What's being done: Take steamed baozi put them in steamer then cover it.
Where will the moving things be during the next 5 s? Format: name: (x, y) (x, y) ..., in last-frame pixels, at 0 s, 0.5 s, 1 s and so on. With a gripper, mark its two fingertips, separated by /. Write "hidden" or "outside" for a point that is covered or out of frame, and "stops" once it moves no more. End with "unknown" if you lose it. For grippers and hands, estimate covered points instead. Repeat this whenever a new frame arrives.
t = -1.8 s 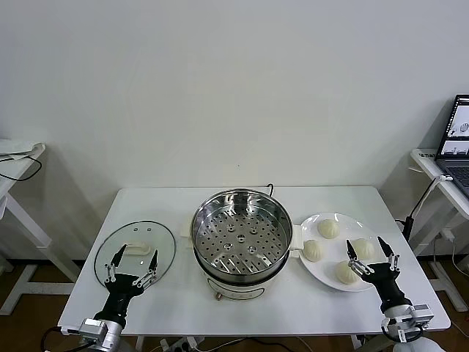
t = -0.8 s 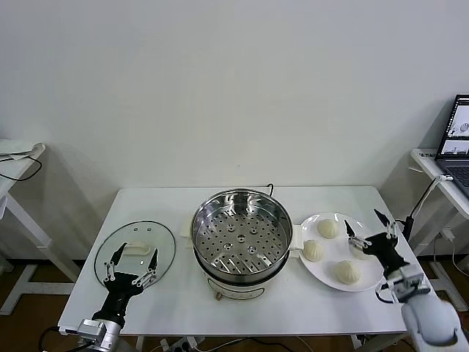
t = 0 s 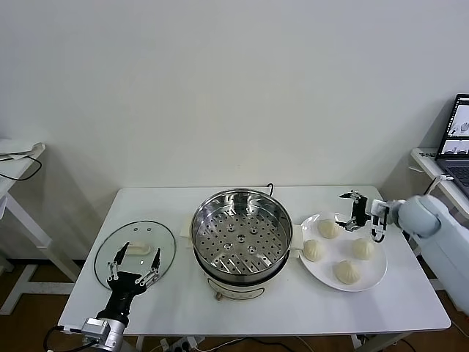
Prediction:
white baozi: (328, 228) (328, 228) (328, 228) (328, 228) (328, 228) (331, 224) (328, 203) (299, 185) (266, 188) (244, 199) (243, 206)
robot's left gripper: (127, 243)/(159, 249) (125, 243)/(157, 249) (124, 244)/(156, 249) (126, 244)/(158, 250) (127, 244)/(159, 250) (126, 244)/(159, 250) (125, 244)/(158, 251) (120, 245)/(153, 251) (107, 245)/(142, 251) (98, 246)/(133, 251) (98, 246)/(133, 251)
robot's right gripper: (342, 200)/(340, 225) (336, 211)/(340, 234) (334, 216)/(340, 238) (333, 217)/(339, 240) (332, 219)/(337, 236) (334, 216)/(340, 233) (329, 189)/(342, 206) (290, 173)/(311, 185) (249, 181)/(271, 187) (238, 197)/(258, 202) (236, 206)/(257, 211)

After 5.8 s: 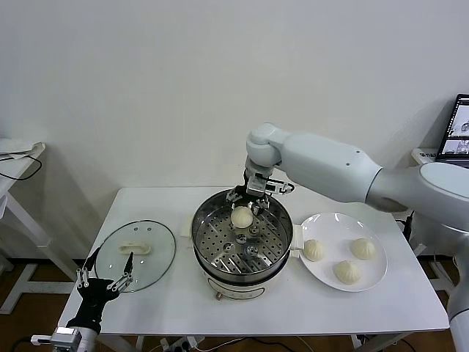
white baozi: (313, 250) (313, 250) (313, 250) (313, 250) (313, 250) (313, 250) (313, 250) (323, 242) (329, 223) (303, 216) (261, 219)
robot's left gripper: (97, 248)/(132, 252) (99, 248)/(134, 253) (106, 246)/(141, 251) (109, 246)/(143, 251) (109, 248)/(143, 252) (110, 249)/(144, 253) (110, 249)/(144, 254) (111, 248)/(145, 253) (112, 247)/(146, 253) (110, 244)/(144, 250) (104, 243)/(139, 248)
robot's right gripper: (237, 206)/(264, 213) (280, 189)/(305, 207) (319, 205)/(332, 230) (322, 223)/(332, 247) (316, 234)/(325, 257) (314, 238)/(322, 262) (314, 242)/(320, 260) (324, 235)/(331, 253) (334, 212)/(341, 233) (303, 197)/(310, 219) (256, 201)/(260, 223)

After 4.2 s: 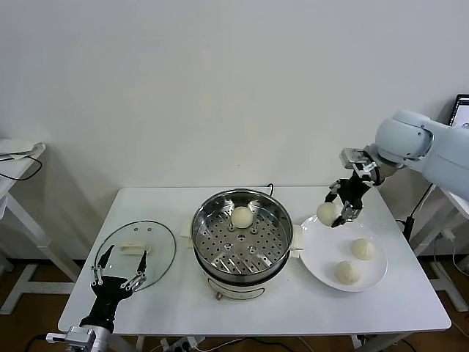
white baozi: (328, 214) (286, 217) (245, 220) (225, 225) (219, 231) (216, 234) stops
robot's left gripper: (112, 246)/(146, 251) (108, 244)/(142, 249) (102, 243)/(137, 247) (96, 245)/(131, 249) (95, 245)/(130, 249) (95, 246)/(130, 250) (98, 247)/(134, 251) (105, 247)/(140, 252) (107, 248)/(142, 252) stops
robot's right gripper: (327, 203)/(334, 224) (285, 197)/(290, 219) (240, 207)/(245, 228) (224, 216)/(227, 236) (220, 221)/(223, 241) (225, 213)/(229, 238) (285, 201)/(293, 227) (340, 227)/(351, 254) (351, 248)/(362, 274) (350, 256)/(360, 282) (348, 259)/(357, 284)

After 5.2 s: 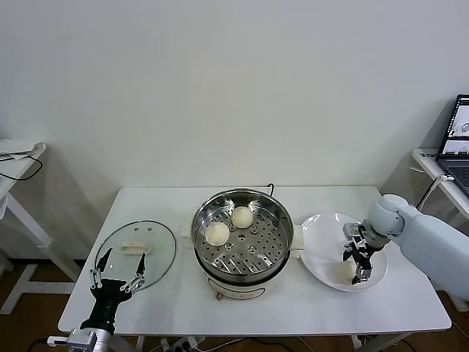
white baozi: (347, 272) (341, 254) (332, 229) (324, 205) (284, 191) (256, 213) (244, 236) (240, 253) (239, 256) (239, 259) (239, 260)
robot's left gripper: (109, 249)/(144, 253) (110, 247)/(145, 252) (109, 246)/(144, 251) (108, 246)/(143, 251) (103, 244)/(138, 249) (99, 245)/(135, 250) (99, 244)/(134, 249) (98, 244)/(134, 248) (96, 245)/(132, 249) (96, 246)/(131, 250) (100, 244)/(136, 249)
robot's right gripper: (348, 260)/(356, 283) (348, 259)/(355, 280) (350, 238)/(359, 259) (326, 193)/(343, 213) (273, 184)/(296, 195) (243, 209)/(267, 215) (231, 237)/(257, 241) (232, 254)/(257, 256) (229, 258)/(255, 260) (232, 248)/(263, 254) (286, 212)/(313, 232)

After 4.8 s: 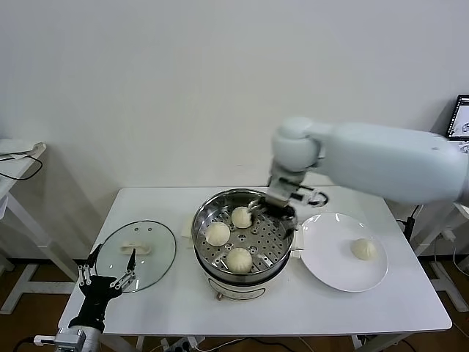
white baozi: (363, 249) (363, 249) (363, 249) (363, 249) (363, 249) (362, 249) (363, 248) (363, 239) (348, 224) (316, 221) (289, 226)
robot's left gripper: (98, 245)/(134, 249) (104, 243)/(140, 249) (107, 243)/(142, 248) (108, 244)/(143, 249) (108, 244)/(142, 250) (109, 244)/(144, 250) (110, 244)/(144, 250) (110, 243)/(144, 249) (110, 241)/(145, 247) (107, 237)/(142, 243) (101, 237)/(137, 242)
robot's right gripper: (262, 223)/(292, 237) (333, 211)/(352, 236) (365, 223)/(376, 248) (368, 229)/(377, 253) (364, 235)/(371, 259) (364, 238)/(371, 261) (364, 241)/(370, 260) (367, 232)/(373, 252) (352, 212)/(358, 234) (313, 208)/(320, 232) (278, 212)/(286, 235)

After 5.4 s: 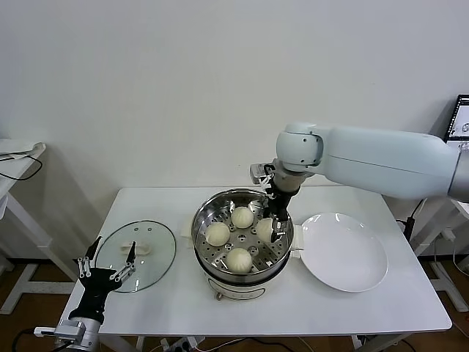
white baozi: (267, 230) (266, 234) (264, 238) stops
robot's left gripper: (99, 237)/(134, 242) (98, 238)/(133, 243) (98, 239)/(133, 243) (98, 238)/(134, 243) (99, 238)/(135, 243) (104, 236)/(139, 241) (104, 230)/(140, 235) (102, 224)/(138, 230) (108, 226)/(144, 233) (105, 231)/(138, 241) (116, 241)/(133, 257)
robot's right gripper: (270, 218)/(278, 240) (267, 223)/(275, 244) (266, 226)/(273, 247) (264, 228)/(272, 250) (268, 213)/(277, 239) (292, 191)/(294, 219) (316, 153)/(300, 177) (355, 154)/(326, 165) (378, 197)/(344, 197) (380, 224)/(347, 220) (377, 231)/(344, 227)

